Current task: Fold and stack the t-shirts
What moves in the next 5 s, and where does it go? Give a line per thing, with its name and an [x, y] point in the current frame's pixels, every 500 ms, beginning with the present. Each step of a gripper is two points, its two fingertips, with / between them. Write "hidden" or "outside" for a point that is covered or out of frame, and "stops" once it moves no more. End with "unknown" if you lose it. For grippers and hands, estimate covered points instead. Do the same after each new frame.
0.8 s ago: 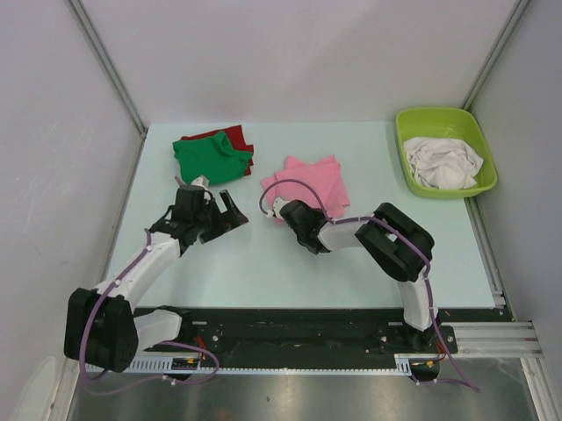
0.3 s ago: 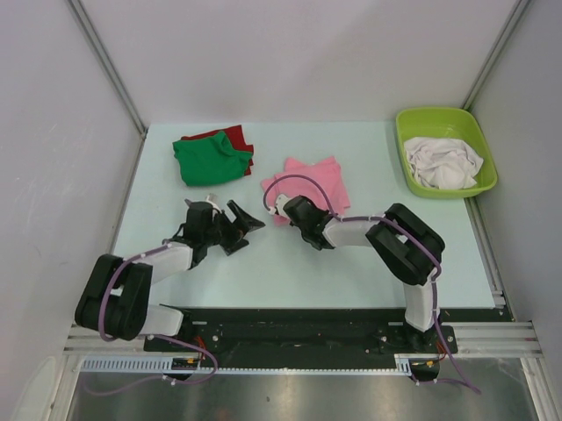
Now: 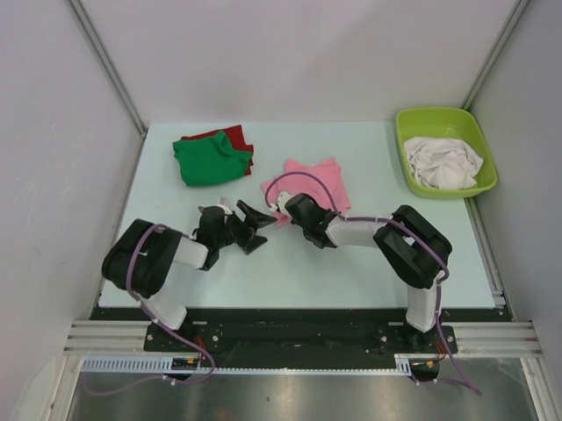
pink t-shirt: [307, 190] [307, 192] [308, 196] [311, 201] [314, 207] [304, 190] [290, 167] [271, 145] [250, 141] [240, 149] [239, 151]
robot's left gripper: [267, 238]/[276, 219] [279, 228]/[283, 210] [294, 217]/[297, 200] [301, 211]/[305, 193] [304, 211]/[307, 200] [305, 208]/[305, 208] [296, 159]/[297, 159] [270, 134]/[271, 133] [246, 118]/[247, 118] [239, 139]/[239, 139] [239, 139]/[239, 139]
robot's right gripper: [320, 212]/[321, 211] [319, 211]/[319, 210] [315, 213]/[316, 212] [318, 218]/[318, 217] [321, 227]/[323, 224] [319, 231]/[339, 207] [324, 214]/[357, 199] [305, 238]/[335, 221] [295, 244]/[323, 226] [292, 245]/[320, 227] [291, 247]/[318, 228]

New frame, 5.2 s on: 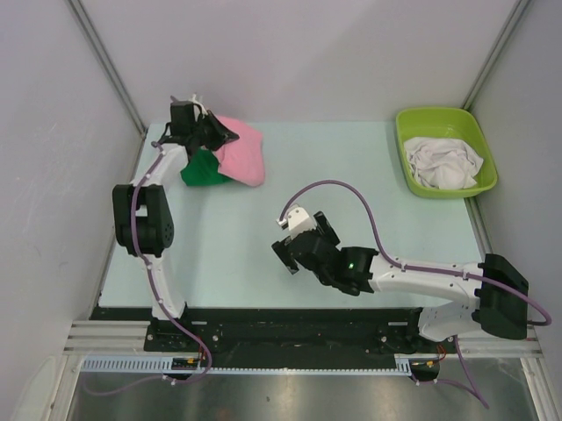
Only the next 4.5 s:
pink t-shirt: [239, 150] [228, 138] [224, 137] [224, 138] [222, 145] [216, 156] [214, 156] stops
robot's left gripper: [237, 137]/[237, 137] [222, 116]/[223, 115] [225, 126]/[226, 125] [226, 126]/[227, 126] [204, 136]/[226, 126] [183, 171]/[207, 160] [165, 187]/[190, 173] [183, 176]/[212, 162] [183, 190]/[215, 186] [187, 213]/[219, 211]
robot's right gripper: [289, 250]/[316, 231] [288, 252]/[315, 232] [287, 255]/[313, 235] [286, 256]/[312, 236] [284, 261]/[309, 240] [278, 258]/[303, 238] [251, 239]/[275, 224] [268, 207]/[295, 202] [309, 179]/[341, 178] [348, 169]/[382, 171]

